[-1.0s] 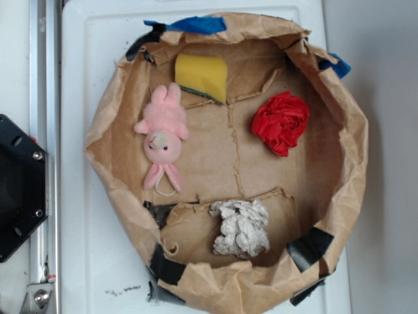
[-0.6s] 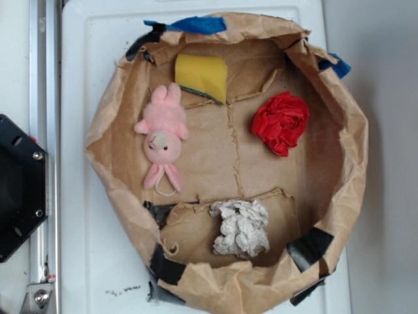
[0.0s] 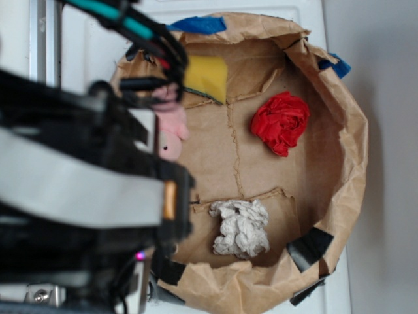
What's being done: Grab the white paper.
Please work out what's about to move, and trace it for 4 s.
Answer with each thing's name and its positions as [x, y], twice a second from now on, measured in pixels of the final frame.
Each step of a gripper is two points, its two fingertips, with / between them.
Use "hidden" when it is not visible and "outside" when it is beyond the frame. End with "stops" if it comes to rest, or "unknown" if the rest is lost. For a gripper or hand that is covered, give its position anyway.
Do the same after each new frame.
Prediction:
crumpled white paper: [240, 228] [240, 228] [240, 228] [241, 229] [245, 232] [260, 242] [267, 245] [254, 200] [219, 154]
robot's right gripper: [150, 151]/[144, 253] [212, 140]/[175, 218] [240, 136]/[215, 202] [238, 157]/[212, 215] [250, 186]/[226, 243] [261, 205]/[240, 257] [260, 212]/[246, 248] [238, 159]/[227, 199] [200, 117]/[193, 161]

